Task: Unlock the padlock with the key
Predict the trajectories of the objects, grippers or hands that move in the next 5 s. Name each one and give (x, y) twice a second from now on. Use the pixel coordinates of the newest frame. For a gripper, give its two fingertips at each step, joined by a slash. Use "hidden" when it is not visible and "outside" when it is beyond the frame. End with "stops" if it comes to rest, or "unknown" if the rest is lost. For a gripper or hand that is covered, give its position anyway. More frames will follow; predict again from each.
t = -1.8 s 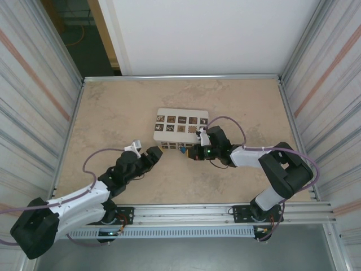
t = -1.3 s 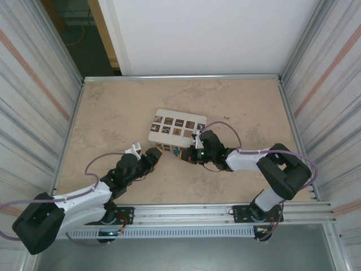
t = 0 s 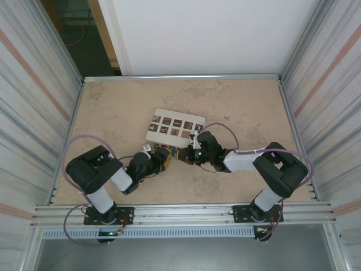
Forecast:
white patterned box: (175, 131) (175, 131) (175, 131) (175, 132) (174, 134) (173, 136) stops
small blue padlock: (174, 152) (173, 152) (173, 152) (172, 152) (171, 155) (171, 157) (170, 159) (170, 159) hidden hidden hidden
small silver key: (178, 155) (177, 155) (177, 156) (176, 156) (175, 158) (173, 160) (172, 161) hidden hidden hidden hidden
robot's right gripper: (176, 156)/(176, 156) (176, 156)/(176, 156) (175, 156)/(176, 156) (177, 155)/(182, 156) (182, 151)/(191, 145) (185, 168)/(191, 152) (183, 168)/(186, 157) (176, 165)/(177, 158) (174, 163)/(175, 159) (174, 161)/(174, 160) (174, 160)/(174, 160)

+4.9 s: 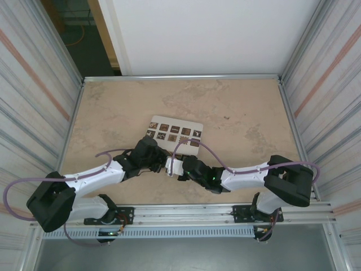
white patterned box: (173, 138) (173, 138) (174, 135) (175, 134) (181, 133) (187, 133) (194, 132) stops
small blue padlock: hidden hidden (171, 154) (175, 153) (182, 152) (191, 151) (199, 150) (200, 152) (195, 154) stops
small silver key: hidden hidden (174, 156) (178, 156) (186, 155) (195, 154) (204, 152) (203, 156) (195, 160) stops
robot's left gripper: (170, 158)/(171, 156) (170, 158)/(171, 156) (171, 155)/(171, 153) (174, 154)/(174, 152) (183, 155)/(184, 154) (184, 157)/(187, 153) (172, 152)/(178, 146) (166, 152)/(173, 146) (153, 150)/(163, 141) (153, 145)/(165, 138) (166, 140)/(177, 135)
robot's right gripper: (174, 160)/(174, 160) (174, 160)/(174, 160) (174, 157)/(174, 157) (177, 156)/(177, 156) (188, 158)/(188, 158) (194, 155)/(194, 155) (203, 154)/(203, 154) (204, 157)/(204, 157) (205, 158)/(209, 160) (208, 149)/(219, 154) (208, 138)/(220, 142)

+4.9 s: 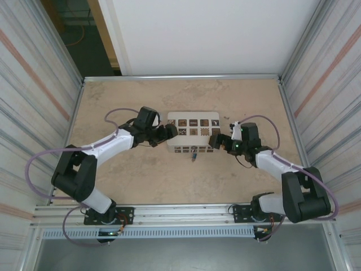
white patterned box: (193, 132) (190, 130) (180, 132) stops
robot's left gripper: (165, 140)/(177, 134) (166, 144)/(177, 138) (164, 153)/(175, 148) (160, 148)/(171, 142) (163, 145)/(172, 141) (173, 142)/(180, 138) stops
robot's right gripper: (209, 140)/(221, 145) (203, 135)/(216, 136) (193, 130)/(206, 128) (198, 131)/(211, 130) (203, 142)/(213, 142) (192, 152)/(201, 151) (187, 152)/(195, 150) (186, 152)/(193, 149) (185, 151)/(190, 148) (187, 150)/(190, 148) (188, 151)/(191, 150)

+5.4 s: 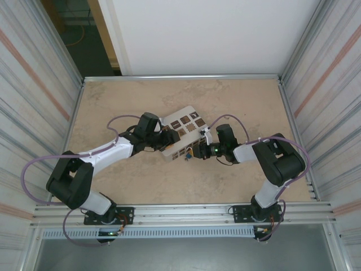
white patterned box: (182, 133) (181, 132) (180, 132) (178, 132) (176, 132) (175, 132) (174, 133) (173, 133) (170, 134) stops
small blue padlock: (188, 155) (188, 153) (188, 152) (188, 151) (187, 149) (189, 144) (192, 142) (196, 143) (200, 146) (201, 153) (205, 164)
small silver key: (187, 159) (186, 158) (186, 157) (185, 155) (185, 153) (186, 149) (189, 146) (193, 147) (197, 150) (200, 158) (205, 169)
robot's left gripper: (174, 144)/(180, 140) (174, 144)/(180, 140) (173, 144)/(180, 141) (173, 144)/(180, 141) (173, 145)/(180, 141) (173, 145)/(179, 141) (172, 145)/(179, 141) (172, 146)/(179, 142) (166, 148)/(174, 143) (154, 147)/(163, 143) (132, 151)/(146, 147)
robot's right gripper: (189, 152)/(191, 151) (190, 151)/(191, 151) (190, 149)/(190, 149) (190, 147)/(190, 147) (189, 145)/(190, 145) (191, 140)/(192, 140) (195, 139)/(195, 139) (199, 139)/(199, 139) (202, 142)/(202, 142) (203, 150)/(203, 150) (206, 160)/(206, 160)

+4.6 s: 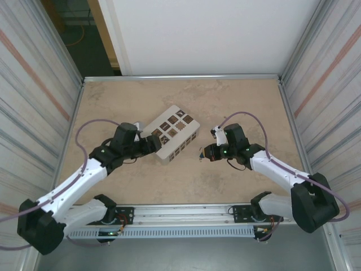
small blue padlock: (201, 155) (206, 166) (207, 175) (205, 177) (202, 178) stops
small silver key: (201, 160) (205, 171) (207, 180) (205, 183) (203, 183) stops
robot's left gripper: (150, 147)/(160, 143) (129, 153)/(144, 148) (125, 156)/(141, 151) (125, 156)/(141, 151) (126, 156)/(142, 151) (126, 157)/(142, 152) (127, 157)/(143, 152) (126, 156)/(142, 151) (125, 156)/(141, 151) (117, 153)/(135, 146) (109, 151)/(129, 144)
robot's right gripper: (203, 152)/(203, 152) (207, 163)/(207, 163) (207, 172)/(208, 172) (205, 174)/(205, 174) (202, 174)/(202, 174) (201, 175)/(201, 175) (200, 174)/(200, 174) (200, 174)/(201, 174) (201, 166)/(207, 165) (209, 149)/(220, 147) (219, 135)/(237, 134)

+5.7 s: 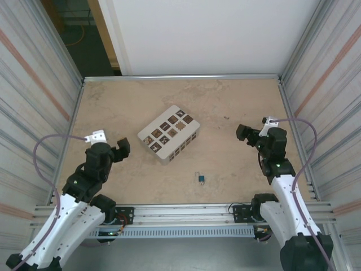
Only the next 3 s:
robot's left gripper: (102, 145)/(124, 140) (86, 144)/(107, 138) (94, 141)/(115, 137) (96, 141)/(116, 137) (100, 136)/(121, 134) (104, 133)/(124, 132) (108, 131)/(128, 131)

